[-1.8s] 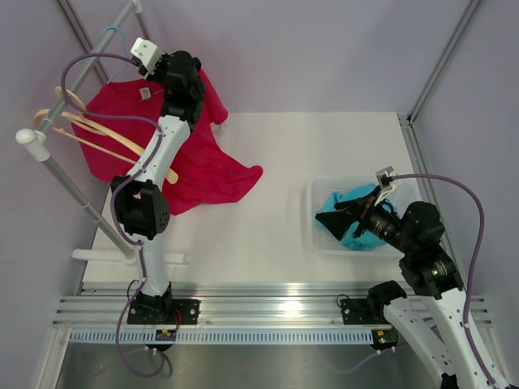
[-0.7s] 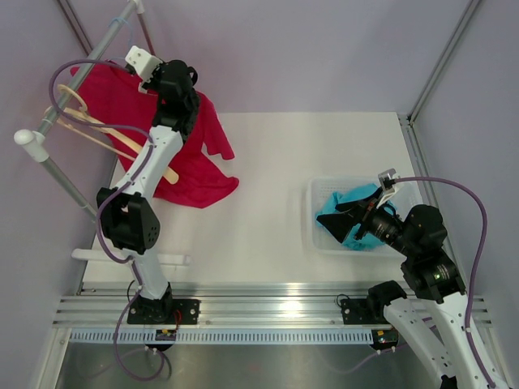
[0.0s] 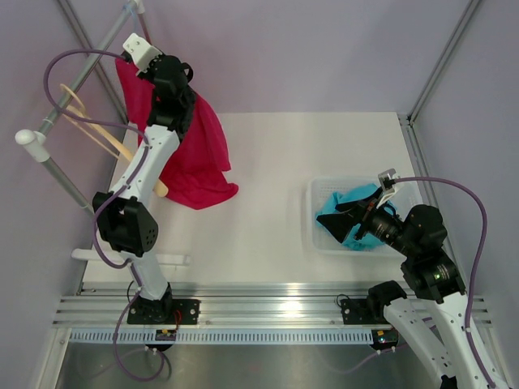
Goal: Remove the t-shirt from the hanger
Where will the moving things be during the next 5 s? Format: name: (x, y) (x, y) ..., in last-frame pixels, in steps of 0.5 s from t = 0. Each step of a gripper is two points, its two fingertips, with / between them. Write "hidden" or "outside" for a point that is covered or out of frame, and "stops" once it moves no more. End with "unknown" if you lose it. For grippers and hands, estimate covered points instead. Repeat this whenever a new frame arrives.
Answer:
red t-shirt: (181, 142) (185, 144) (185, 144) (186, 147) (189, 150) (192, 151) (207, 152) (215, 163) (226, 181) (238, 194) (248, 192)
blue wire hanger: (153, 70) (155, 69) (155, 65) (156, 61) (162, 61) (182, 74) (214, 92) (227, 111) (242, 136) (257, 156) (274, 150)
robot's left gripper: (153, 57)/(153, 57) (152, 54)/(152, 54) (151, 49)/(151, 49) (151, 42)/(151, 42) (156, 41)/(156, 41) (180, 56)/(180, 56) (203, 69)/(203, 69) (216, 90)/(216, 90) (228, 121)/(228, 121) (247, 143)/(247, 143) (243, 144)/(258, 155)
robot's right gripper: (319, 216)/(336, 205) (319, 216)/(336, 205) (319, 217)/(336, 206) (320, 219)/(337, 207) (320, 220)/(336, 207) (320, 221)/(337, 208) (319, 217)/(336, 206) (325, 176)/(341, 160) (289, 138)/(304, 115) (252, 126)/(269, 109) (270, 114)/(270, 114)

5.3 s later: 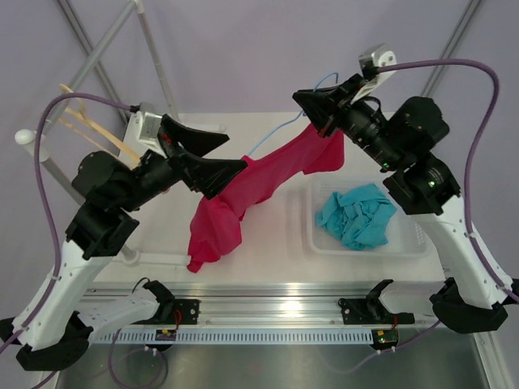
red t-shirt: (259, 186) (290, 198) (291, 212) (295, 212) (286, 206) (288, 202) (288, 207) (268, 219) (234, 209) (241, 218) (245, 222)
blue wire hanger: (294, 141) (318, 139) (311, 157) (314, 157) (316, 150) (313, 143) (303, 136) (305, 141) (335, 161) (326, 207) (314, 226)
robot's left gripper: (229, 137)/(246, 160) (211, 161)/(223, 198) (230, 186)/(239, 218) (228, 200)/(228, 200) (195, 186)/(195, 186) (192, 182)/(192, 182) (227, 179)/(227, 179) (222, 160)/(222, 160) (201, 120)/(201, 120) (240, 137)/(268, 142) (248, 157)/(260, 181)
robot's right gripper: (297, 92)/(297, 92) (334, 81)/(334, 81) (324, 112)/(325, 112) (334, 110)/(334, 110) (349, 109)/(349, 109) (362, 105)/(362, 105) (342, 91)/(342, 91) (339, 88)/(339, 88) (381, 108)/(381, 108) (340, 146)/(340, 146) (313, 183)/(313, 183)

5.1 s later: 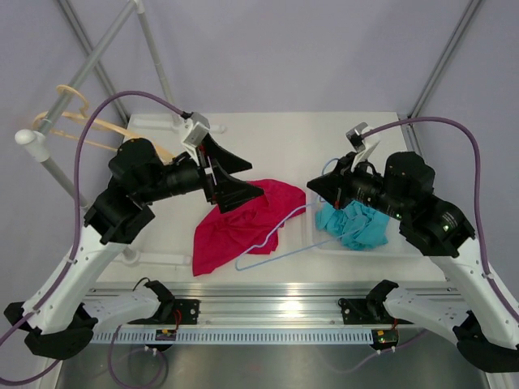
blue wire hanger: (313, 226) (295, 210) (291, 206) (289, 198) (271, 178) (230, 130) (173, 91) (135, 88) (121, 91) (121, 94) (126, 96)
robot's left gripper: (253, 166)/(264, 189) (265, 194)/(274, 210) (268, 209)/(268, 209) (264, 207)/(264, 207) (251, 189)/(251, 189) (220, 143)/(220, 143) (188, 119)/(188, 119) (151, 114)/(151, 114) (130, 112)/(130, 112) (135, 115)/(139, 112) (155, 114)/(187, 100)
robot's right gripper: (310, 182)/(310, 182) (300, 168)/(300, 168) (299, 167)/(299, 167) (287, 169)/(312, 160) (307, 161)/(336, 154) (330, 175)/(358, 165) (332, 185)/(359, 172) (330, 188)/(357, 175) (328, 191)/(354, 176) (326, 191)/(352, 177) (323, 199)/(347, 183)

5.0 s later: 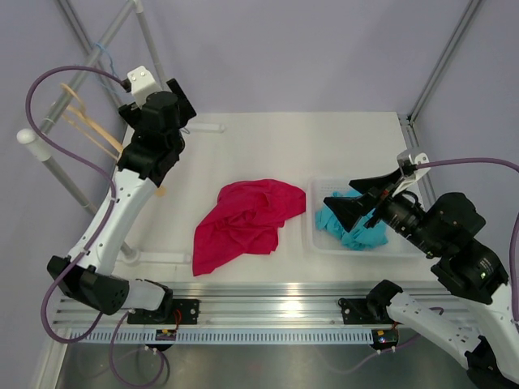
red t-shirt: (245, 222) (245, 222) (245, 222) (245, 222) (245, 222) (247, 222) (283, 118) (365, 165) (351, 197) (348, 208) (347, 215)
beige wooden hanger: (107, 141) (107, 142) (106, 143) (105, 143) (105, 144) (105, 144) (105, 145) (106, 144) (108, 133) (102, 129) (98, 126)
robot's left gripper: (148, 117)/(179, 101) (206, 128)/(240, 127) (217, 183)/(243, 189) (198, 191)/(219, 200) (201, 194)/(222, 203) (207, 199)/(226, 209) (205, 202)/(224, 212) (218, 201)/(239, 207) (231, 209)/(252, 212) (237, 211)/(258, 214) (238, 213)/(260, 216)
robot's right gripper: (325, 197)/(349, 181) (314, 208)/(337, 194) (274, 195)/(298, 190) (242, 192)/(265, 188) (246, 210)/(265, 204) (258, 199)/(258, 199) (300, 112)/(301, 112) (373, 120)/(373, 120) (368, 163)/(369, 163) (363, 198)/(364, 198) (371, 202)/(378, 205)

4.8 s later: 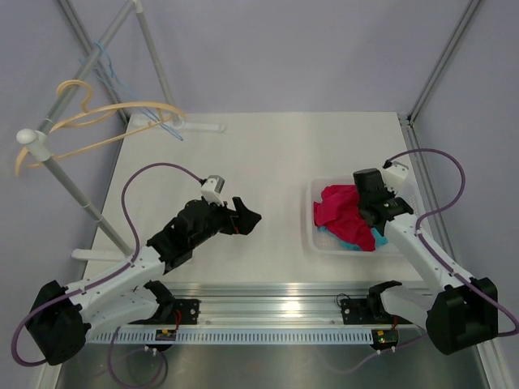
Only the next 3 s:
robot's left gripper: (238, 213)/(260, 216) (238, 213)/(260, 216) (241, 216)/(263, 220) (244, 216)/(266, 219) (246, 194)/(270, 199) (257, 199)/(282, 215) (253, 204)/(277, 222)
robot's right gripper: (374, 203)/(375, 204) (360, 184)/(385, 196) (344, 175)/(369, 187) (339, 195)/(361, 210) (330, 163)/(359, 172) (296, 195)/(322, 193) (300, 193)/(326, 190)

